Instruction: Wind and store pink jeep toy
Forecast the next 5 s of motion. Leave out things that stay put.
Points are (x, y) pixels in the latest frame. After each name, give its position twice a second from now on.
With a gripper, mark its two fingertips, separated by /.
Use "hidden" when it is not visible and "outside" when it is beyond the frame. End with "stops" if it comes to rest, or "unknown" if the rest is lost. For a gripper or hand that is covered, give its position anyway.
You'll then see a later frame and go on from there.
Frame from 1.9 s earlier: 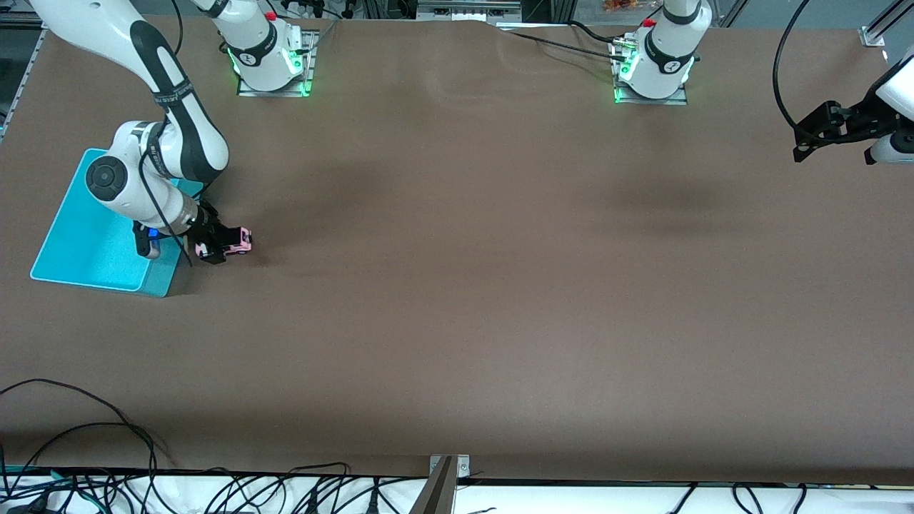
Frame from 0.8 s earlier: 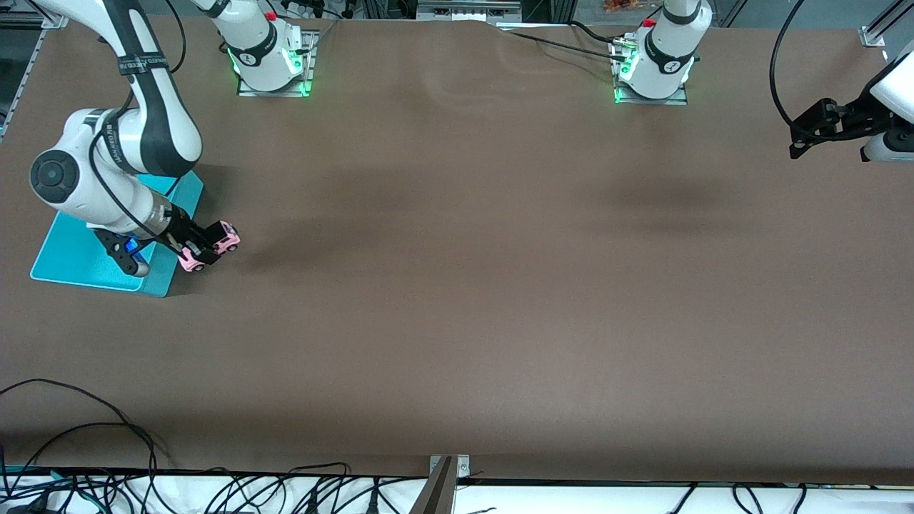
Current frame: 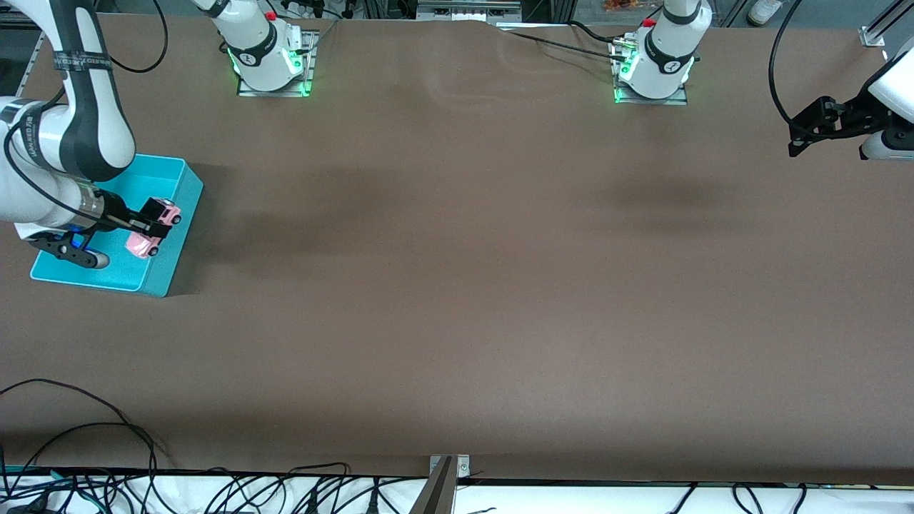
pink toy jeep: (153, 227) (116, 213) (114, 208) (120, 212) stops
robot's left gripper: (794, 149)/(859, 151) (795, 147)/(861, 149) (795, 146)/(860, 148) (795, 146)/(860, 148) (796, 145)/(862, 148) (796, 145)/(862, 148) (801, 137)/(868, 139) stops
robot's right gripper: (137, 218)/(159, 227) (101, 204)/(123, 210) (98, 203)/(121, 207) (104, 209)/(126, 212) (108, 209)/(128, 212) (101, 206)/(132, 211) (95, 208)/(135, 212) (87, 204)/(131, 206) (59, 188)/(104, 191) (43, 173)/(89, 173) (63, 162)/(113, 163)

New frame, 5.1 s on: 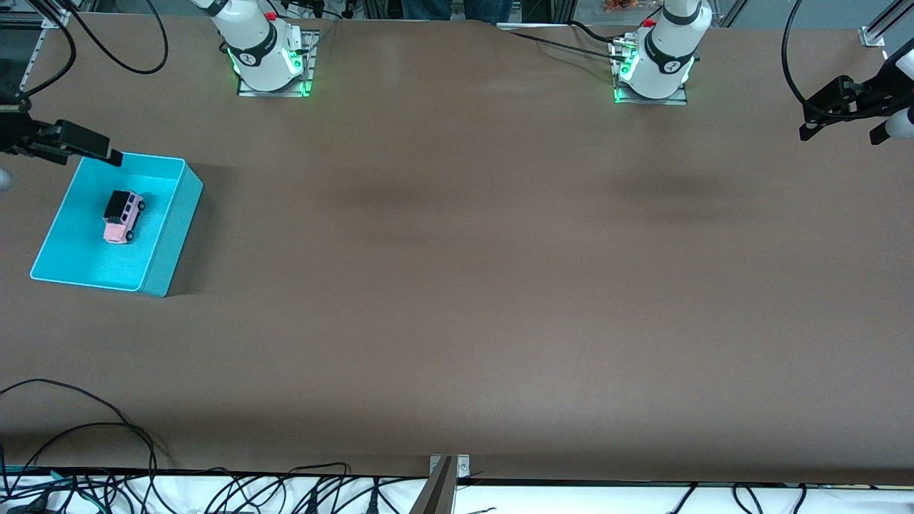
robot's right gripper: (71, 157)/(122, 158) (85, 149)/(140, 151) (91, 161)/(148, 165) (52, 156)/(111, 160) (37, 154)/(97, 157) (38, 151)/(98, 154) (40, 151)/(99, 154) (28, 151)/(90, 154) (24, 149)/(86, 152) (22, 149)/(84, 152) (44, 141)/(103, 143)

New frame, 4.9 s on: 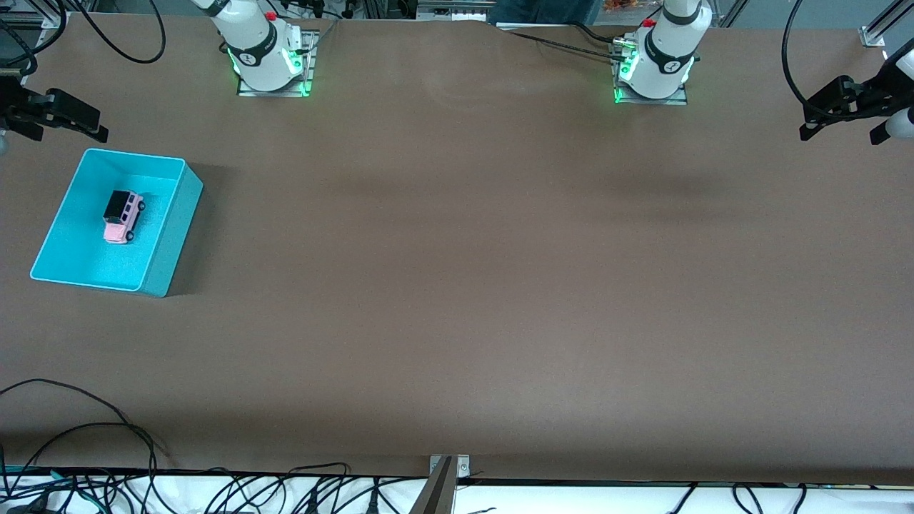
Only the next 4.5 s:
robot's right gripper: (45, 137)/(104, 138) (40, 157)/(98, 159) (43, 149)/(101, 151) stops

